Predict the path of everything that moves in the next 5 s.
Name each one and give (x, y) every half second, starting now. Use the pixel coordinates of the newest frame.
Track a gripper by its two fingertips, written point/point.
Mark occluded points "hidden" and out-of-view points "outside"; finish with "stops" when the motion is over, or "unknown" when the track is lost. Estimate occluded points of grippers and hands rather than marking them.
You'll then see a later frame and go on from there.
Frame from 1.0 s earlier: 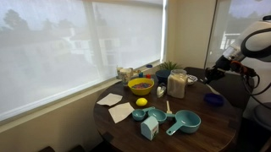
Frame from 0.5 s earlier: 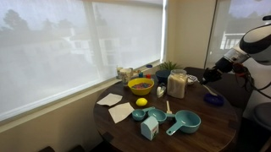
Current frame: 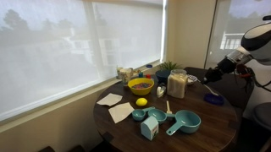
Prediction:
white plastic spoon: (209, 88) (211, 87) (213, 84) (214, 82) (215, 80) (213, 79) (209, 79) (202, 79) (202, 86) (204, 93) (206, 99)
gripper: (203, 85)/(202, 84) (205, 83)/(204, 82) (204, 81)/(203, 80) (206, 77)/(206, 76) (210, 76)/(210, 74) (208, 75)/(208, 74) (204, 75)/(203, 74) (198, 75)/(197, 74) (197, 83)/(196, 82) (200, 89)/(198, 88) (203, 95)/(201, 95)

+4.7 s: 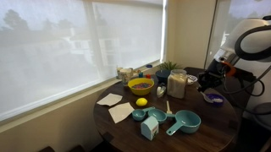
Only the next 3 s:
white plastic spoon: (205, 96) (207, 102) (209, 108) (209, 110) stops
gripper: (201, 92)/(199, 91) (205, 98)/(203, 98) (206, 104)/(204, 103) (207, 106)/(203, 105) (210, 103)/(197, 99) (216, 82)/(202, 78) (225, 66)/(214, 63)

